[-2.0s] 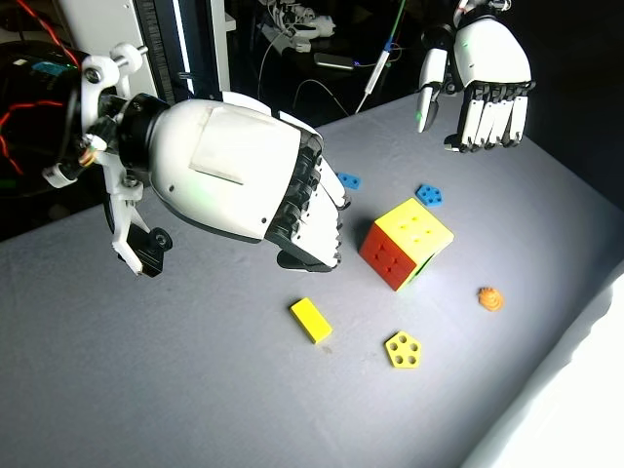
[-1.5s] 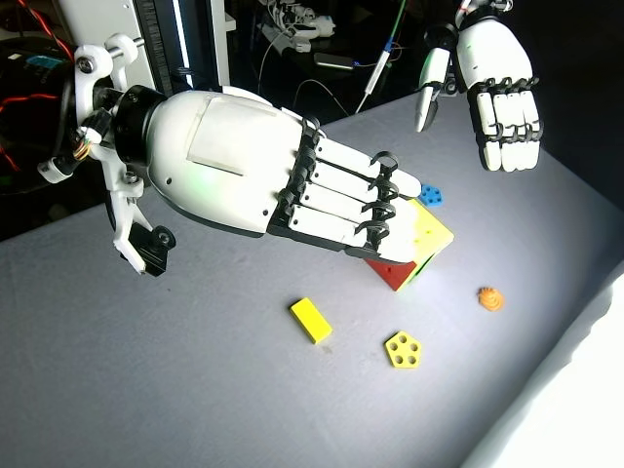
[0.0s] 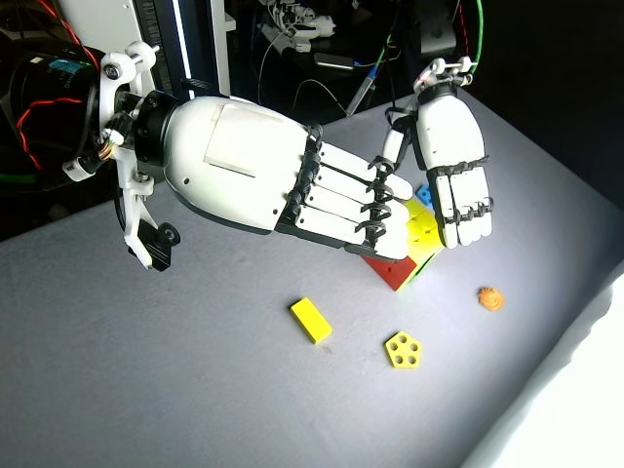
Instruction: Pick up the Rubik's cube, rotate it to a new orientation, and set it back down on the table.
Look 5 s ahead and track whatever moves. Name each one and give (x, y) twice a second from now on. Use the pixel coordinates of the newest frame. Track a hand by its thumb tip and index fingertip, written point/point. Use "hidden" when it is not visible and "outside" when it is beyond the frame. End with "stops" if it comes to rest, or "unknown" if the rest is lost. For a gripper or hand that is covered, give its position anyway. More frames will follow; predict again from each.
Rubik's cube: (406, 244) (406, 244) (405, 244) (405, 245) (405, 246) (405, 246) (405, 246) (404, 235) (404, 224) (403, 218) (402, 214)
left robot hand: (308, 146)/(410, 191) (307, 149)/(408, 196) (306, 151)/(406, 198) (306, 152)/(406, 199) (305, 153)/(405, 201) (316, 152)/(417, 203) (314, 151)/(413, 200) (311, 140)/(418, 183) (309, 129)/(422, 167) (303, 133)/(407, 167) (297, 141)/(387, 170)
right robot hand: (382, 185)/(450, 246) (386, 195)/(451, 258) (387, 203)/(452, 267) (387, 210)/(452, 275) (386, 213)/(451, 279) (387, 214)/(452, 280) (387, 214)/(452, 280) (386, 204)/(447, 266) (385, 194)/(441, 252) (382, 188)/(439, 246) (379, 184)/(439, 242)

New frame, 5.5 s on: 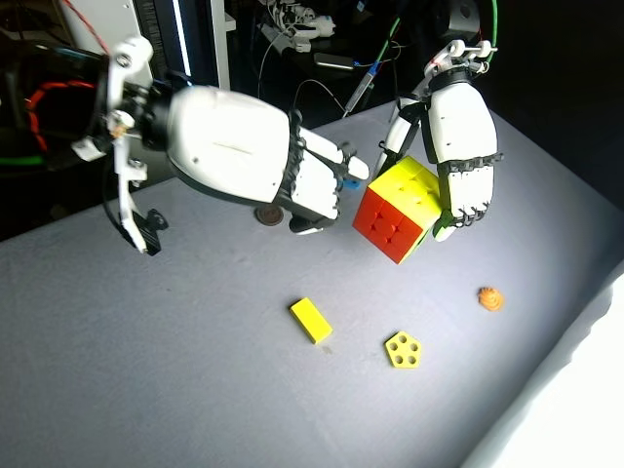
Rubik's cube: (401, 209) (407, 210) (408, 210) (407, 208) (407, 208) (408, 208) (414, 207) (421, 207) stops
left robot hand: (291, 148)/(367, 174) (310, 162)/(383, 176) (320, 168)/(385, 182) (318, 170)/(382, 185) (313, 173)/(374, 188) (309, 178)/(365, 192) (314, 185)/(369, 197) (324, 191)/(376, 201) (336, 195)/(384, 201) (341, 201)/(382, 211) (333, 197)/(378, 213)
right robot hand: (375, 179)/(439, 238) (383, 177)/(446, 239) (383, 177)/(446, 239) (382, 177)/(444, 238) (381, 179)/(443, 238) (383, 183)/(446, 238) (388, 185)/(453, 237) (394, 186)/(461, 237) (397, 186)/(466, 236) (396, 186)/(465, 237) (392, 186)/(459, 238)

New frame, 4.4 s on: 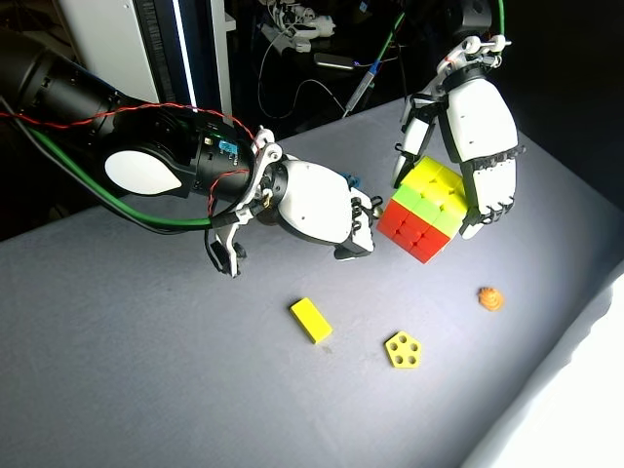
Rubik's cube: (425, 209) (421, 208) (414, 213) (406, 219) (396, 227) (388, 235) (386, 238) stops
left robot hand: (341, 202)/(382, 212) (334, 198)/(377, 212) (329, 195)/(385, 222) (324, 192)/(393, 232) (322, 191)/(399, 235) (322, 192)/(401, 234) (322, 192)/(399, 235) (322, 192)/(399, 235) (322, 192)/(401, 235) (321, 192)/(374, 243) (320, 193)/(341, 242)
right robot hand: (396, 186)/(465, 237) (392, 186)/(460, 237) (386, 189)/(450, 241) (380, 192)/(440, 246) (372, 198)/(429, 254) (365, 204)/(423, 264) (362, 206)/(430, 269) (362, 202)/(442, 265) (364, 194)/(453, 257) (390, 179)/(448, 231) (421, 162)/(447, 181)

